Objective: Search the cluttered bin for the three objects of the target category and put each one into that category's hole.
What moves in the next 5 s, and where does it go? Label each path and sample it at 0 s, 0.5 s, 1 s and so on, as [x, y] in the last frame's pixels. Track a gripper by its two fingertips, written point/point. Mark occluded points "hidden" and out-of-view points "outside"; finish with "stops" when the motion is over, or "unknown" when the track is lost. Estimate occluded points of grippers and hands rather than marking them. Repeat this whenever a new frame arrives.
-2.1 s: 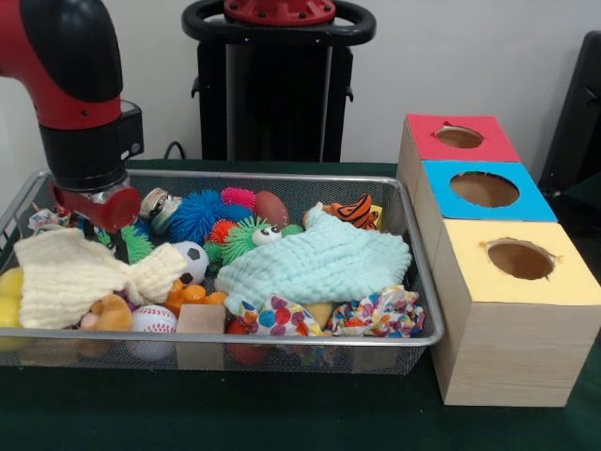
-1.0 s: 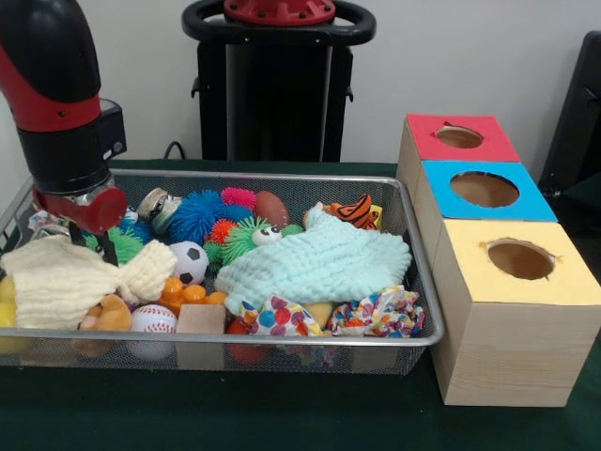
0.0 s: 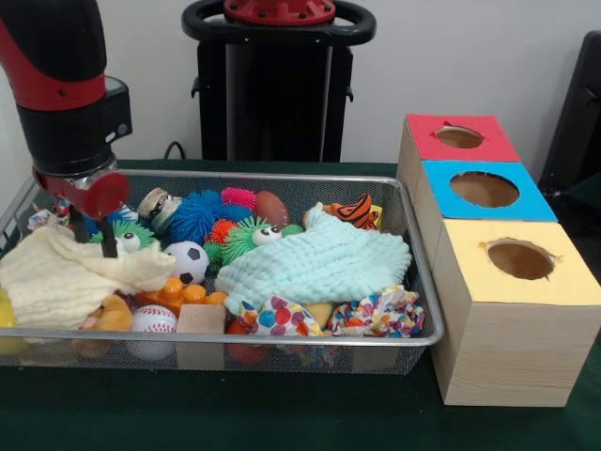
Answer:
cream cloth: [73, 274] [73, 276] [76, 277] [80, 277] [86, 286] [86, 286] [87, 286] [89, 286] [101, 278] [121, 266] [131, 266]
brown plush bear: [103, 323] [103, 323] [103, 323] [104, 324] [107, 326] [107, 326] [107, 326] [107, 326] [111, 320] [118, 309] [124, 307]
gripper: [106, 260]/[84, 247] [81, 248]/[62, 233] [57, 244]/[42, 228] [49, 265]/[29, 247] [87, 306]/[63, 288] [86, 309]/[61, 290] [76, 304]/[73, 302] [78, 307]/[78, 307] [88, 290]/[88, 290] [112, 275]/[112, 275] [121, 283]/[121, 283]

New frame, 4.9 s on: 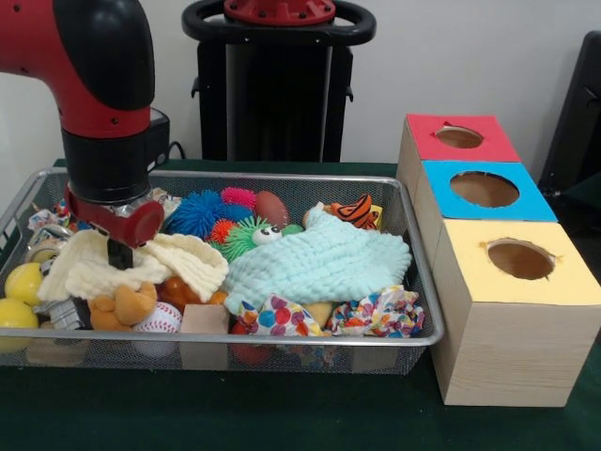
cream cloth: [130, 266] [136, 267] [154, 266] [181, 265] [208, 264] [208, 264] [207, 263] [207, 258] [208, 257] [212, 252] [221, 256]
light blue cloth: [316, 262] [316, 262] [316, 262] [318, 262] [325, 260] [325, 260] [325, 260] [325, 260] [325, 260] [331, 260] [334, 259]
brown plush bear: [122, 307] [131, 306] [143, 301] [156, 313] stops
gripper: [120, 281]/[120, 281] [129, 286]/[129, 286] [147, 281]/[147, 281] [194, 280]/[194, 280] [242, 279]/[242, 279] [240, 279]/[240, 279] [237, 277]/[237, 277] [238, 271]/[238, 271] [241, 271]/[241, 271] [258, 273]/[226, 267] [269, 273]/[236, 267]

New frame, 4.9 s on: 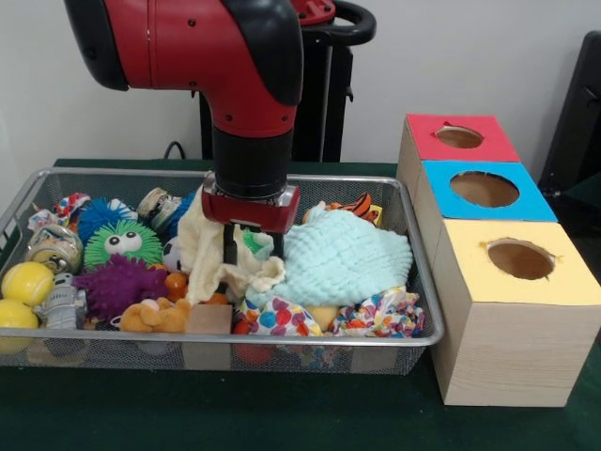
cream cloth: [220, 256] [228, 256] [239, 256] [254, 255] [256, 256] [257, 255] [254, 252] [252, 250] [250, 249] stops
light blue cloth: [333, 259] [338, 256] [346, 254] [353, 256] [353, 256] [353, 255] [352, 254] [351, 253] [348, 252] stops
yellow plush toy: [319, 314] [318, 312] [317, 310] [319, 303] stops
gripper: [266, 273]/[233, 267] [279, 274]/[247, 269] [296, 279]/[262, 275] [322, 279]/[288, 276] [325, 285]/[292, 283] [328, 286]/[294, 284] [323, 275]/[291, 271] [320, 275]/[289, 270] [313, 273]/[282, 267] [283, 266]/[283, 266] [282, 267]/[282, 267]

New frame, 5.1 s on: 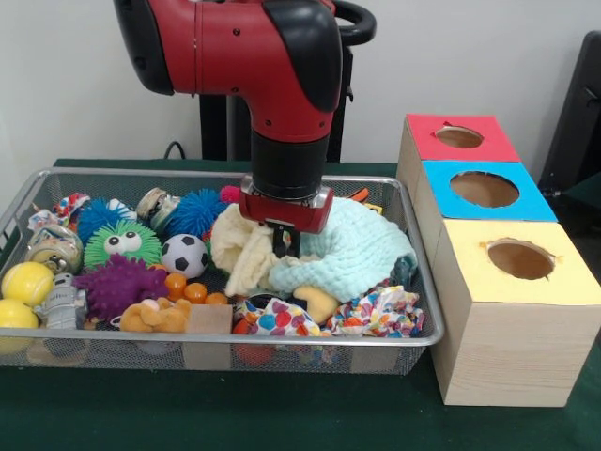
cream cloth: [247, 248] [237, 242] [187, 227] [152, 224] [141, 224] [136, 226] stops
light blue cloth: [345, 251] [334, 250] [326, 251] [324, 251] [324, 251] [324, 251] [324, 251] [324, 251] [324, 251] [324, 251] [321, 257]
gripper: [282, 267]/[282, 267] [255, 251]/[255, 251] [179, 215]/[179, 215] [97, 209]/[97, 209] [87, 220]/[76, 217] [105, 230]/[73, 221] [121, 223]/[88, 215] [167, 180]/[131, 172] [252, 188]/[213, 183] [336, 252]/[298, 252] [351, 280]/[317, 284]

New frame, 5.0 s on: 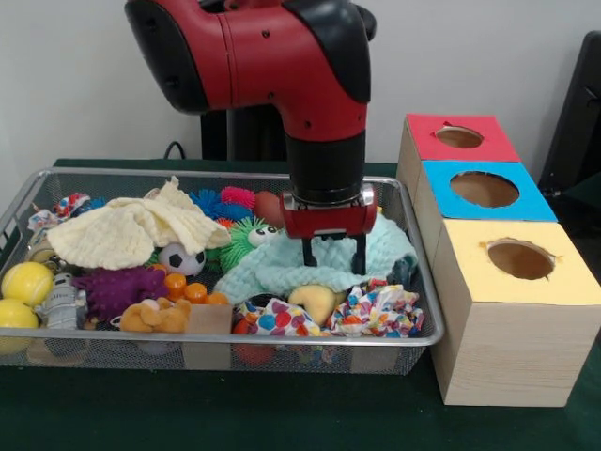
cream cloth: [136, 226] [136, 226] [135, 226] [134, 226] [131, 225] [116, 224] stops
light blue cloth: [321, 257] [315, 267] [310, 270] [309, 270] [302, 253] [230, 246] [199, 242] [202, 245] [202, 245] [202, 249] [196, 254]
yellow plush toy: [315, 304] [317, 311] [314, 309] [311, 310] [267, 291] [130, 210] [101, 180] [125, 270] [121, 276] stops
brown plush bear: [155, 317] [153, 317] [151, 318] [149, 319] [131, 316] [116, 314] stops
wooden block: [208, 336] [205, 336] [203, 337] [201, 338] [188, 333] [158, 335] stops
gripper: [351, 280]/[317, 284] [338, 323]/[305, 322] [318, 337]/[299, 334] [311, 339]/[298, 336] [282, 324]/[269, 321] [158, 238]/[147, 234] [130, 209]/[120, 205] [162, 215]/[132, 206] [161, 212]/[130, 203] [189, 205]/[157, 198] [233, 183]/[199, 176]

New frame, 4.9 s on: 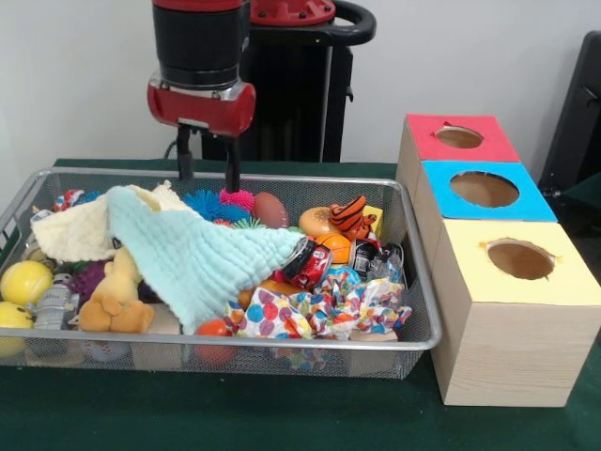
gripper: [224, 188]/[190, 181] [255, 181]/[219, 175] [280, 219]/[247, 217] [313, 239]/[282, 241] [340, 237]/[307, 240] [363, 230]/[329, 235] [368, 230]/[334, 235] [374, 233]/[340, 238] [374, 241]/[342, 246] [377, 244]/[345, 249] [368, 245]/[336, 250]

